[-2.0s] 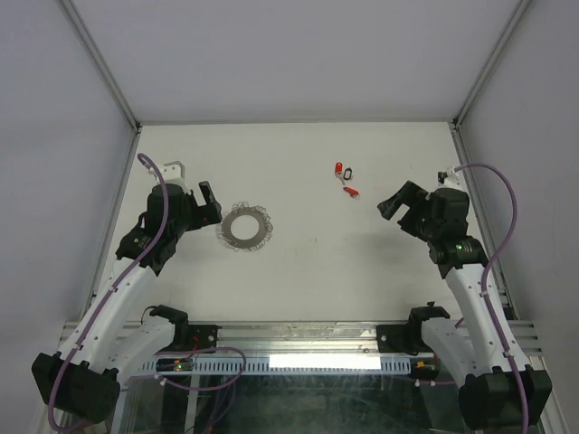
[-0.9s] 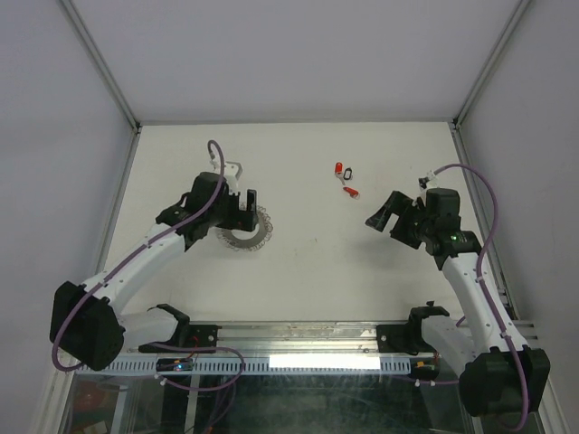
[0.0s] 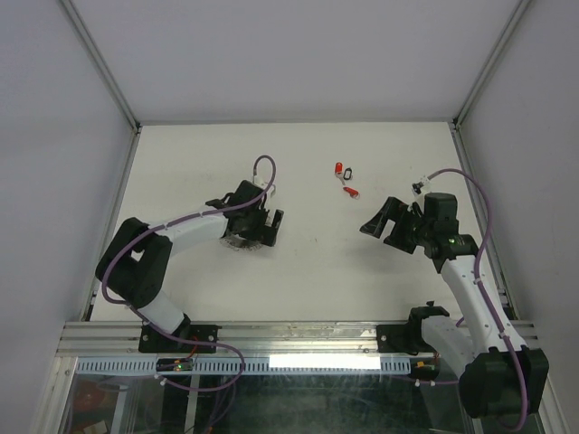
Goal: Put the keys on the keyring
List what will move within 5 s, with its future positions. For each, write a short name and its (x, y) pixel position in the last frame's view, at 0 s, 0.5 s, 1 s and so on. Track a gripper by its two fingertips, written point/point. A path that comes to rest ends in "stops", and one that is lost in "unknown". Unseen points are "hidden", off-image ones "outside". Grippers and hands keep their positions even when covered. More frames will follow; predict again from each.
metal disc with keyrings: (244, 227) (250, 229) (274, 257) (287, 265) stops
robot's left gripper: (248, 233)/(275, 242) (258, 237)/(284, 248) (289, 265)/(314, 280) (300, 252)/(326, 270) (249, 224)/(278, 238) (235, 227)/(265, 241) stops
robot's right gripper: (362, 228)/(384, 239) (361, 228)/(383, 238) (361, 232)/(383, 242) (365, 236)/(386, 248) (343, 245)/(360, 254) (306, 240)/(316, 243) (302, 239)/(307, 239) (302, 242)/(306, 242) (299, 244)/(301, 244) (296, 243)/(298, 243) (295, 241)/(295, 241)

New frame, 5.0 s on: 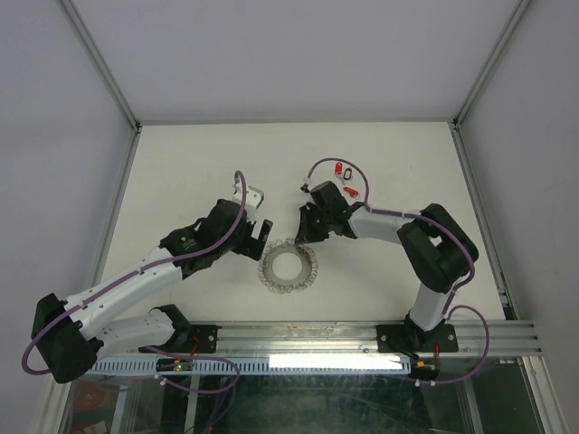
metal disc with keyrings: (288, 266) (291, 256) (293, 257) (295, 258) (296, 258) (298, 259) (300, 260) (301, 261) (302, 260) (303, 257) (303, 255)
robot's left gripper: (235, 229)/(264, 243) (230, 221)/(261, 235) (236, 215)/(263, 231) (271, 227)/(282, 248) (285, 237)/(290, 255) (291, 240)/(294, 253) (294, 251)/(294, 260) (296, 249)/(297, 261) (298, 249)/(298, 258) (301, 250)/(301, 252) (297, 245)/(297, 246)
robot's right gripper: (296, 241)/(296, 241) (300, 228)/(300, 228) (305, 229)/(305, 229) (307, 237)/(307, 237) (308, 246)/(308, 246) (307, 244)/(307, 244) (304, 249)/(304, 249) (302, 251)/(302, 251) (301, 251)/(301, 251) (301, 251)/(301, 250) (307, 258)/(309, 240)

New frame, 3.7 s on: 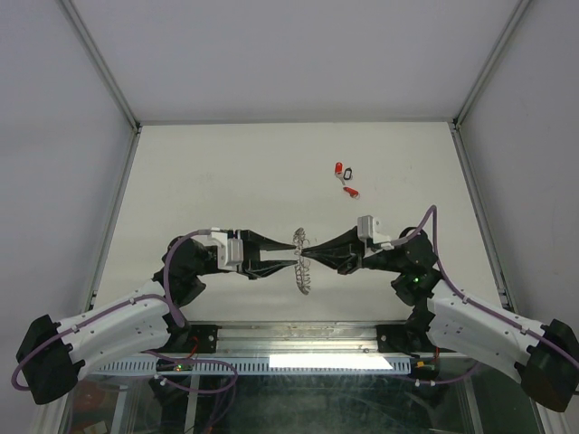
metal disc with keyrings: (302, 261) (303, 259) (303, 256) (304, 254) (304, 251) (304, 249) (305, 246) (305, 244) (306, 241) (306, 239) (307, 237)
robot's left gripper: (297, 248)/(298, 260) (299, 250)/(300, 254) (299, 248)/(299, 249) (296, 245)/(296, 247) (288, 254)/(288, 255) (284, 261)/(284, 262) (287, 261)/(287, 262) (288, 263)/(288, 264) (288, 264)/(288, 265) (288, 265)/(288, 266) (291, 255)/(290, 269)
robot's right gripper: (301, 251)/(301, 251) (300, 252)/(300, 252) (304, 257)/(304, 246) (308, 259)/(311, 243) (305, 253)/(309, 242) (303, 262)/(306, 250) (296, 266)/(296, 255) (292, 263)/(292, 256) (288, 267)/(288, 261) (285, 265)/(285, 264) (286, 262)/(286, 262)

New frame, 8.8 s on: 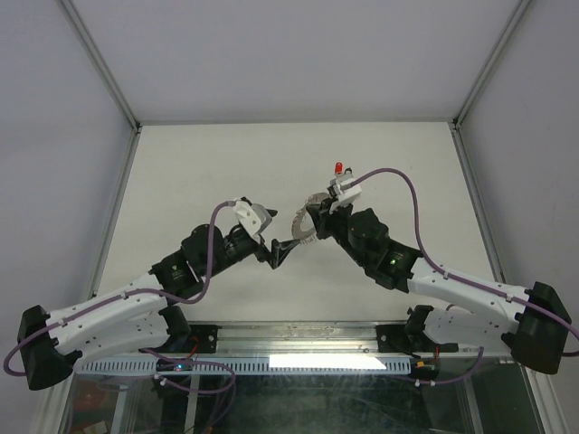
metal disc with keyrings: (310, 218) (308, 219) (307, 221) (305, 222) (303, 224) (302, 232) (301, 241) (300, 249) (299, 258) (298, 267) (298, 270)
robot's left gripper: (278, 213)/(299, 239) (281, 210)/(300, 232) (283, 211)/(296, 227) (292, 222)/(293, 224) (291, 225)/(293, 227) (295, 228)/(303, 245) (282, 225)/(289, 242) (294, 237)/(297, 254) (298, 247)/(299, 260) (301, 250)/(301, 259) (304, 257)/(305, 259)
robot's right gripper: (308, 205)/(308, 205) (302, 208)/(302, 208) (300, 210)/(300, 210) (304, 215)/(304, 215) (303, 214)/(303, 214) (301, 216)/(301, 216) (311, 226)/(311, 226) (306, 249)/(306, 249) (304, 255)/(304, 255) stops

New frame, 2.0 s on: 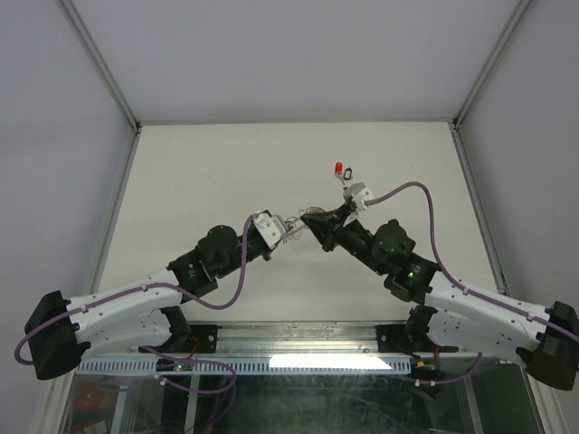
metal disc with keyrings: (303, 223) (302, 232) (301, 240) (300, 249) (299, 258) (298, 266) stops
robot's left gripper: (292, 225)/(293, 227) (295, 228)/(302, 243) (282, 225)/(290, 243) (293, 236)/(297, 253) (298, 247)/(299, 259) (301, 250)/(301, 259) (304, 256)/(304, 259) (304, 261)/(304, 262) (303, 263)/(303, 265) (294, 246)/(295, 255) (294, 245)/(296, 262)
robot's right gripper: (303, 214)/(303, 214) (301, 215)/(301, 215) (311, 224)/(311, 224) (306, 249)/(306, 249) (304, 254)/(304, 254) (303, 257)/(303, 257) (303, 257)/(303, 257) (302, 258)/(302, 257) (302, 261)/(302, 261) (303, 258)/(303, 258) (304, 255)/(304, 255)

